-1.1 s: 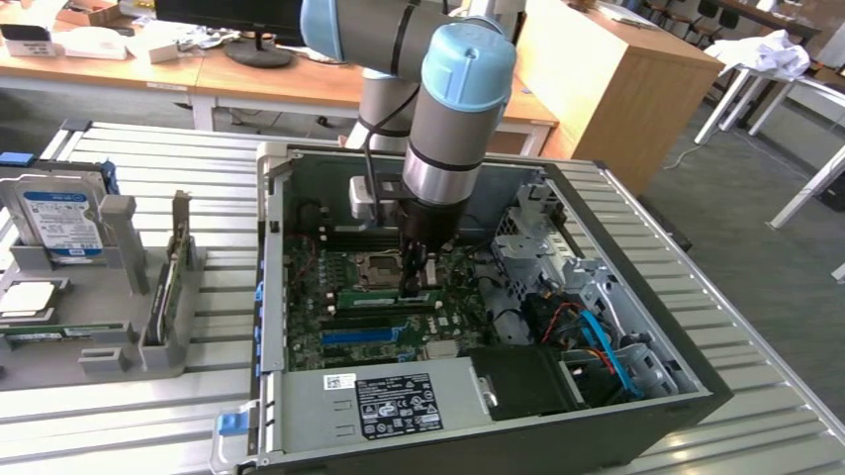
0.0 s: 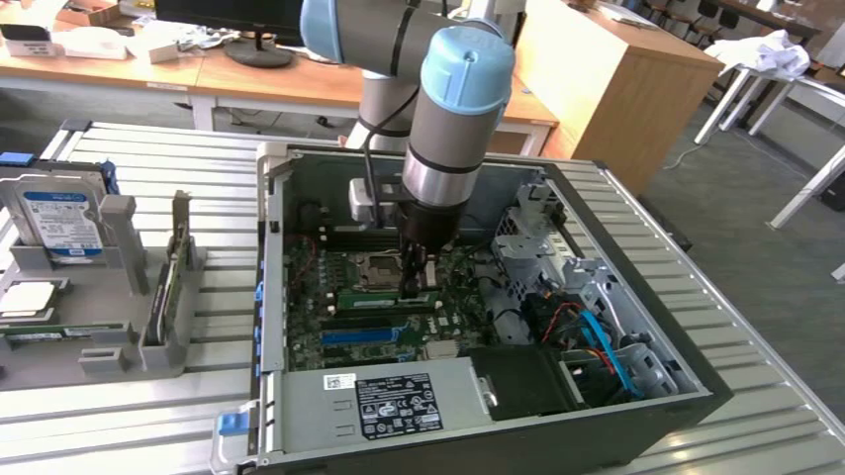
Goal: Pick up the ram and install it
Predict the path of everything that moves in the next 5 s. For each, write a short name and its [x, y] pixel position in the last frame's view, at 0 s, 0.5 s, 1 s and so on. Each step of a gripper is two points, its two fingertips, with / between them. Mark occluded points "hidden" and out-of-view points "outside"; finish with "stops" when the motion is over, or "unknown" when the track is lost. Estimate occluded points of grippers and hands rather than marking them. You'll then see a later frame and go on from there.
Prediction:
gripper: [407, 295]/[407, 296] [406, 295]/[407, 297] [406, 296]/[407, 297] [406, 296]/[407, 297] [406, 293]/[407, 300] [404, 287]/[409, 306] [404, 286]/[409, 306] [403, 282]/[408, 302] [404, 278]/[409, 297] [406, 271]/[411, 291] [408, 263]/[413, 283]

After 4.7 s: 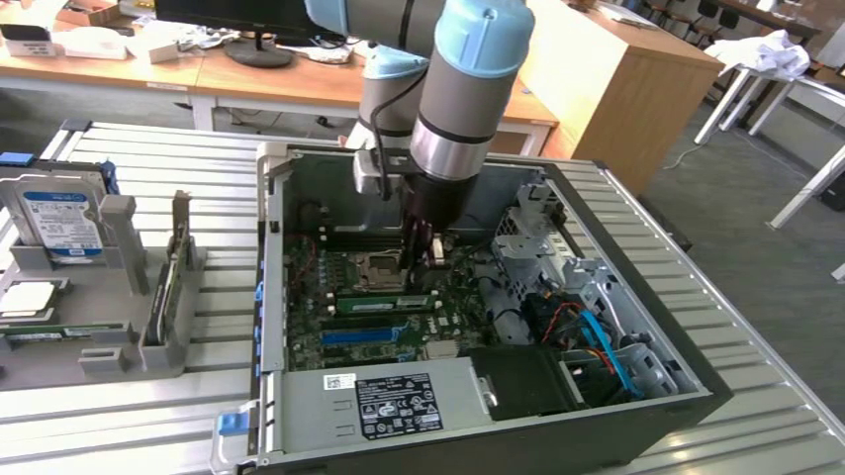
gripper: [406, 268]/[411, 288] [409, 260]/[414, 280] [411, 251]/[416, 271] [413, 244]/[418, 264] [415, 236]/[420, 256] [417, 227]/[423, 247] stops

